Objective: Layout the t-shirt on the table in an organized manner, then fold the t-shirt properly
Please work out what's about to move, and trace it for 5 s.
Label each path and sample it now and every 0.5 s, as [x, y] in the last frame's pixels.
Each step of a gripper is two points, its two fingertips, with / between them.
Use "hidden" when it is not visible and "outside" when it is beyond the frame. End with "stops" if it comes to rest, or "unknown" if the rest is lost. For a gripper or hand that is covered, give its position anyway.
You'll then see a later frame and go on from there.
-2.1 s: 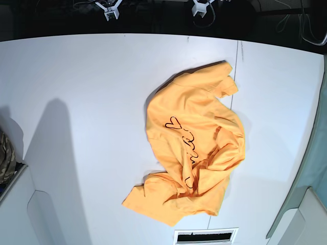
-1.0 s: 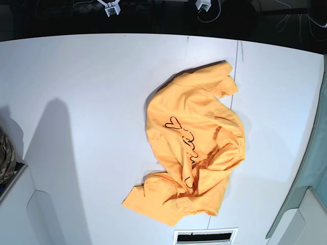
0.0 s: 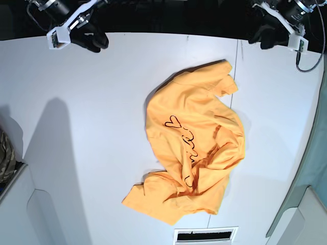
orange t-shirt: [191, 146] [191, 146] [191, 146] [175, 140] [143, 125] [125, 121] [126, 121] [126, 121] [129, 121] [135, 121] [140, 120]
robot's left gripper: [260, 49]/[247, 44] [266, 114]/[251, 110] [239, 150]/[226, 148] [228, 134]/[227, 134] [203, 83]/[199, 80] [196, 124]/[182, 110] [148, 128]/[133, 116] [141, 118]/[138, 116] [184, 143]/[183, 143] [217, 116]/[216, 116] [243, 109]/[234, 106]
robot's right gripper: [112, 43]/[106, 47] [132, 113]/[118, 115] [165, 121]/[156, 121] [130, 126]/[129, 126] [73, 115]/[73, 115] [76, 115]/[65, 115] [83, 106]/[71, 106] [83, 105]/[71, 105] [68, 107]/[67, 107] [48, 111]/[39, 110] [32, 91]/[20, 86]

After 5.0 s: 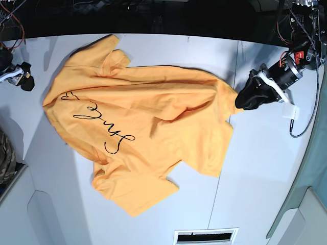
orange t-shirt: [140, 120] [141, 120] [142, 119] [142, 119] [144, 119] [145, 118] [149, 111] [188, 101] [176, 98] [176, 98] [167, 98]
robot's left gripper: [243, 109]/[234, 106] [238, 97]/[225, 93] [237, 88]/[225, 85] [229, 88]/[216, 86] [228, 92]/[228, 92] [257, 103]/[257, 102] [285, 108]/[284, 107] [308, 137]/[307, 136] [270, 120]/[270, 120] [273, 115]/[272, 115] [281, 121]/[280, 121]
robot's right gripper: [32, 91]/[20, 86] [75, 77]/[63, 73] [77, 54]/[66, 51] [93, 48]/[81, 46] [101, 54]/[100, 54] [65, 60]/[64, 60] [7, 55]/[6, 55] outside [91, 52]/[80, 52] [149, 52]/[135, 56] [144, 51]/[143, 51]

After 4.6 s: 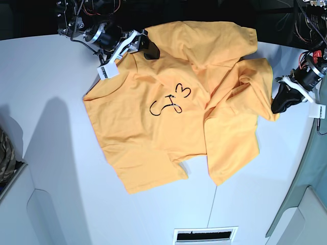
orange t-shirt: [176, 98] [164, 98] [152, 97] [142, 141] [135, 160] [134, 162] [133, 161] [144, 148] [161, 129] [167, 122] [167, 122]
robot's left gripper: [273, 115]/[272, 115] [285, 129]/[285, 129] [318, 150]/[317, 150] [268, 206]/[267, 205] [249, 198]/[235, 196] [226, 147]/[213, 144] [192, 143]/[178, 141] [189, 135]/[188, 135] [215, 97]/[214, 97] [220, 97]/[220, 97] [216, 98]/[215, 97]
robot's right gripper: [156, 55]/[142, 59] [132, 50]/[131, 50] [63, 48]/[63, 48] [23, 158]/[22, 158] [49, 196]/[34, 188] [74, 126]/[61, 119] [97, 132]/[91, 129] [85, 136]/[85, 136] [66, 109]/[65, 109] [48, 159]/[48, 159] [90, 107]/[77, 109]

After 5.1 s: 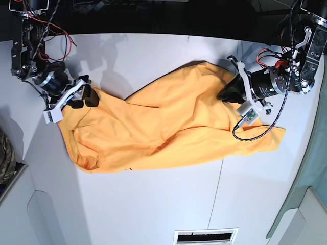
orange t-shirt: [167, 122] [167, 122] [165, 126] [158, 135] [159, 133] [159, 133] [157, 133] [151, 133] [148, 128] stops
robot's left gripper: [215, 98]/[215, 98] [215, 98]/[215, 97] [212, 86]/[211, 86] [212, 84]/[212, 83] [216, 88]/[210, 81] [241, 106]/[229, 96] [225, 79]/[212, 72] [229, 100]/[229, 100] [231, 108]/[226, 105] [250, 93]/[240, 89] [240, 91]/[228, 86]
robot's right gripper: [97, 107]/[84, 109] [119, 109]/[111, 109] [107, 142]/[107, 142] [101, 232]/[83, 232] [75, 142]/[60, 139] [76, 105]/[61, 101] [80, 110]/[80, 110] [28, 121]/[28, 121] [31, 120]/[18, 117] [38, 102]/[26, 98] [37, 98]/[27, 93]

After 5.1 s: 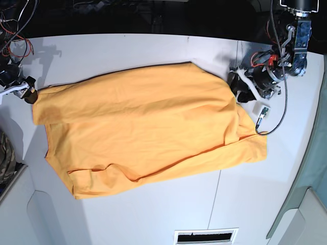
orange t-shirt: [147, 127] [142, 123] [138, 135] [148, 118] [147, 113] [145, 109] [144, 105] [145, 105] [149, 105] stops
robot's left gripper: [234, 97]/[222, 92] [192, 90]/[191, 90] [232, 108]/[231, 107] [239, 53]/[238, 52] [242, 40]/[236, 31] [240, 75]/[232, 67] [230, 95]/[222, 92] [235, 95]/[235, 94] [255, 83]/[252, 81] [269, 122]/[260, 121] [257, 124]/[256, 124]
robot's right gripper: [37, 102]/[27, 96] [37, 101]/[35, 100] [28, 111]/[28, 111] [31, 102]/[30, 102] [29, 83]/[29, 82] [15, 107]/[8, 103] [29, 124]/[21, 120] [47, 112]/[47, 112] [44, 114]/[44, 114] [47, 116]/[42, 115] [47, 116]/[42, 114]

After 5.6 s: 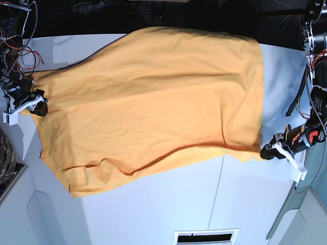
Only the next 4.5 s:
robot's left gripper: [261, 156]/[260, 156] [272, 173]/[264, 174] [232, 125]/[226, 125] [226, 110]/[219, 109] [227, 109]/[220, 109] stops
robot's right gripper: [47, 116]/[42, 114] [47, 120]/[42, 118] [53, 169]/[43, 164] [61, 126]/[61, 126] [48, 106]/[47, 106] [48, 146]/[41, 141] [63, 145]/[60, 142] [63, 148]/[57, 142] [61, 153]/[54, 148] [57, 150]/[57, 150]

